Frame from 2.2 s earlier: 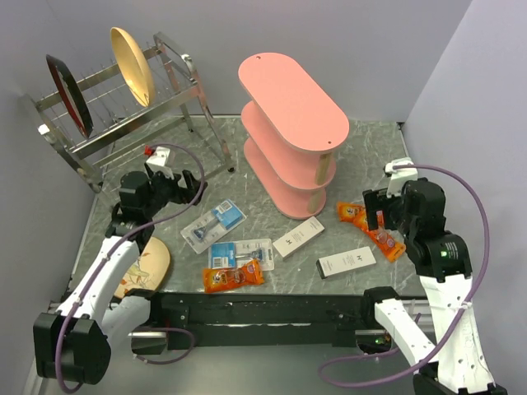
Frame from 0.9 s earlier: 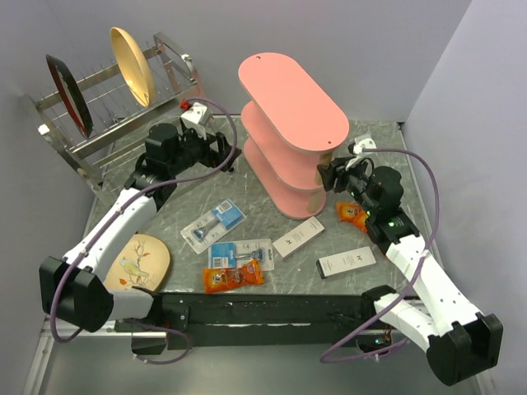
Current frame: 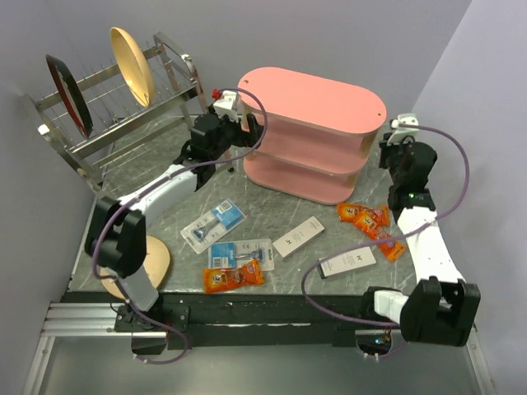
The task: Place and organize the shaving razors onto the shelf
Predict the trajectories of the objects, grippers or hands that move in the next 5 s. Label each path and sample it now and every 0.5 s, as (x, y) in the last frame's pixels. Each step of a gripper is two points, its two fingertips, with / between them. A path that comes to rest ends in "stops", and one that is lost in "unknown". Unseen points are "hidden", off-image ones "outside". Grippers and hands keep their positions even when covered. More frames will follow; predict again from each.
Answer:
pink three-tier shelf: (309, 136) (309, 136) (309, 136) (309, 136) (305, 129) stops
robot's left gripper: (239, 120)/(264, 127) (240, 115)/(263, 120) (270, 134)/(288, 143) (261, 152)/(281, 163) (255, 159)/(276, 170) (249, 156)/(270, 163) (244, 164)/(268, 172) (217, 189)/(241, 202) (214, 202)/(234, 218) (213, 206)/(231, 222) (215, 211)/(231, 227)
robot's right gripper: (383, 141)/(383, 141) (389, 140)/(404, 140) (367, 163)/(385, 162) (348, 169)/(359, 176) (351, 150)/(354, 154) (366, 144)/(367, 146) (367, 150)/(382, 158) (343, 192)/(363, 186) (335, 189)/(357, 183) stops

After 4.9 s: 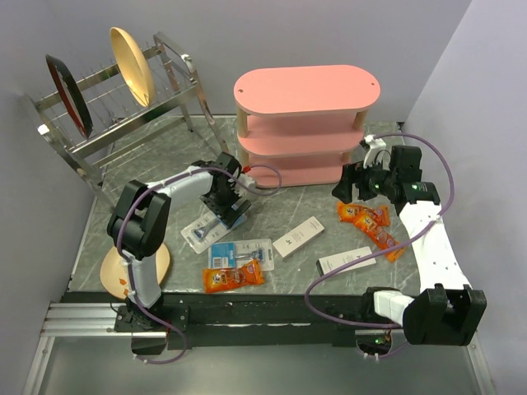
blue razor blister pack: (213, 225) (230, 215) (258, 191) (268, 188) (266, 193) (266, 192) (265, 192) (265, 192) (265, 191) (266, 191) (270, 191)
blue razor blister pack with barcode: (241, 256) (247, 259) (253, 264) stops
robot's left gripper: (214, 211)/(231, 227) (236, 213)/(249, 229) (257, 173)/(274, 187) (262, 172)/(282, 186) (246, 180)/(268, 193) (248, 195)/(267, 208) (249, 199)/(264, 210) (239, 195)/(259, 206) (243, 191)/(261, 199) (255, 193)/(264, 198) (266, 192)/(267, 193)
robot's right gripper: (333, 192)/(354, 185) (335, 193)/(357, 186) (337, 194)/(359, 188) (336, 197)/(358, 191) (336, 199)/(358, 193) (335, 200)/(357, 195) (335, 202)/(357, 198) stops

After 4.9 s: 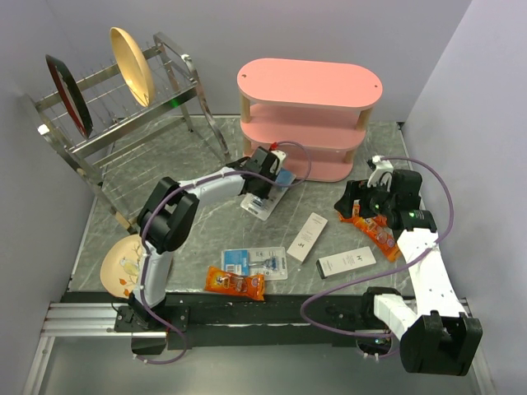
blue razor blister pack: (268, 192) (277, 185) (278, 188) (281, 188) (282, 185) (280, 172) (280, 168) (281, 163) (282, 163) (280, 164) (280, 159)
robot's left gripper: (265, 194)/(266, 194) (273, 186)/(274, 186) (269, 189)/(283, 192) (265, 210)/(265, 210) (280, 214)/(280, 214) (278, 191)/(278, 191) (277, 187)/(277, 187) (277, 181)/(277, 181) (279, 188)/(279, 188) (283, 190)/(283, 190) (284, 183)/(284, 183)

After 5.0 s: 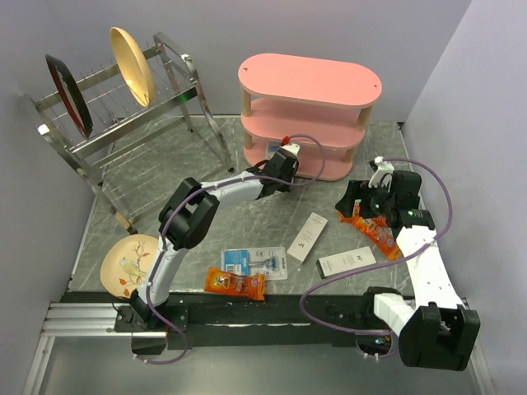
blue razor blister pack with barcode: (254, 264) (254, 264) (254, 264) (254, 264) (254, 264) (254, 264) (254, 264) (260, 256) (280, 224) (300, 193) (317, 181)
robot's left gripper: (284, 182)/(284, 182) (275, 187)/(275, 187) (273, 180)/(273, 180) (267, 181)/(267, 181) (256, 194)/(276, 203) (208, 152)/(237, 160) (164, 144)/(196, 148) (161, 147)/(193, 150) (162, 146)/(194, 148) (186, 164)/(212, 166) (231, 184)/(252, 193)
robot's right gripper: (337, 205)/(358, 204) (337, 205)/(358, 204) (337, 206)/(358, 205) (337, 206)/(358, 205) (312, 229)/(328, 210) (268, 253)/(267, 231) (255, 270)/(253, 256) (252, 267)/(252, 261) (256, 237)/(256, 236) (295, 183)/(296, 182) (319, 175)/(321, 175)

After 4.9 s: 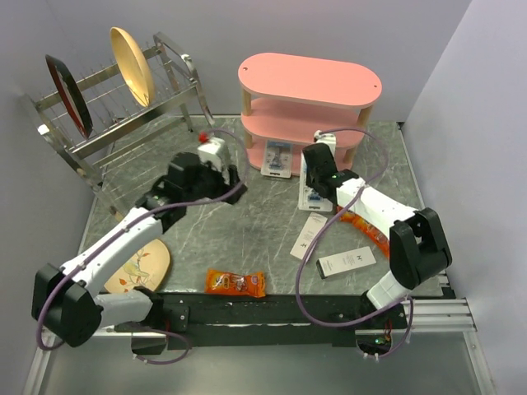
blue razor blister pack with barcode: (316, 181) (323, 182) (320, 184) (319, 184) (319, 184) (318, 178) (317, 170) (317, 163) (316, 159) stops
robot's left gripper: (224, 180)/(245, 187) (239, 186)/(259, 195) (251, 198)/(270, 209) (251, 197)/(271, 208) (246, 194)/(266, 204) (246, 196)/(267, 206) (247, 196)/(267, 205) (247, 196)/(267, 206) (247, 197)/(267, 206) (248, 196)/(268, 206) (237, 184)/(261, 192)
robot's right gripper: (316, 177)/(318, 177) (323, 177)/(325, 177) (317, 173)/(328, 172) (317, 203)/(317, 203) (317, 206)/(317, 206) (321, 197)/(321, 197) (322, 180)/(322, 180) (319, 174)/(319, 174) (313, 174)/(313, 174) (312, 178)/(312, 178) (343, 162)/(356, 158)

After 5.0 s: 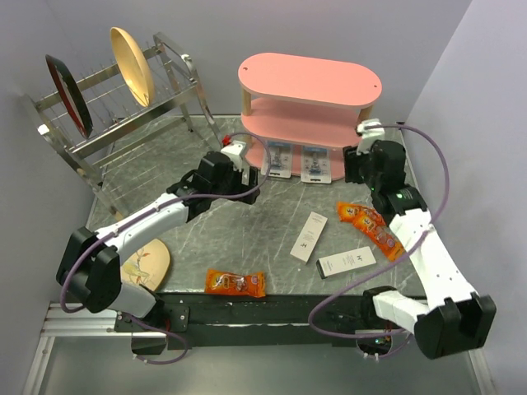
robot's left gripper: (234, 184)/(259, 191) (231, 199)/(256, 206) (231, 206)/(255, 213) (233, 201)/(257, 209) (233, 201)/(257, 209) (233, 202)/(257, 210) (235, 204)/(259, 212) (238, 205)/(261, 213) (238, 204)/(261, 213) (253, 207)/(275, 218) (264, 211)/(283, 226)
robot's right gripper: (345, 164)/(362, 160) (361, 194)/(361, 194) (346, 177)/(346, 177) (332, 183)/(332, 183) (331, 183)/(331, 183) (333, 183)/(333, 183) (336, 174)/(336, 174) (332, 174)/(332, 174) (331, 174)/(331, 174) (346, 172)/(355, 181) (345, 225)/(358, 211)

